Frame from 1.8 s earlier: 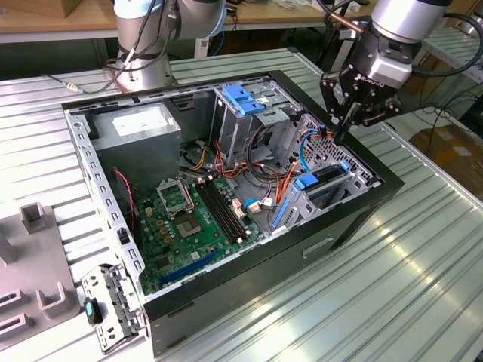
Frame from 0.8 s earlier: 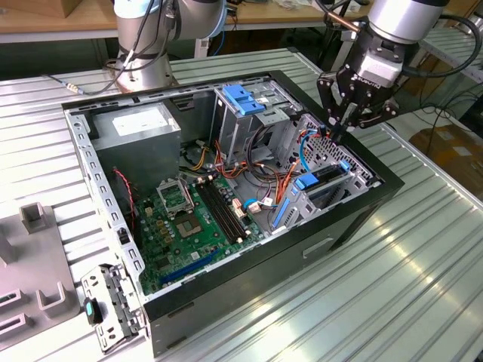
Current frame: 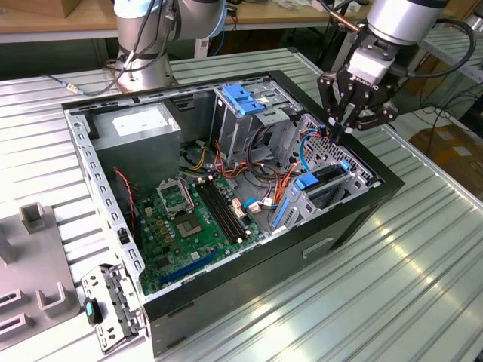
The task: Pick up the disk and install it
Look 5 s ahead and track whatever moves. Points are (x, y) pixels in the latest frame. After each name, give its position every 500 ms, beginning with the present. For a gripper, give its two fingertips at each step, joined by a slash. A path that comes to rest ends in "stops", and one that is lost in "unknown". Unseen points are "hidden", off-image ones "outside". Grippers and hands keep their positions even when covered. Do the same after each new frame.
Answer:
black SATA power connector with colored wires: (334, 141) (333, 141) (332, 142) (332, 142) (331, 144) (330, 145) (330, 147) (329, 149) (330, 152) (331, 155) (331, 158)
gripper: (334, 135)/(337, 137) (334, 136)/(337, 138) (333, 136)/(336, 138) (333, 136)/(336, 138) (331, 137)/(334, 139) (331, 137)/(334, 140) (331, 139)/(334, 141) (332, 142)/(334, 144) (331, 143)/(334, 145) (335, 148)/(338, 151) (334, 150)/(337, 153)

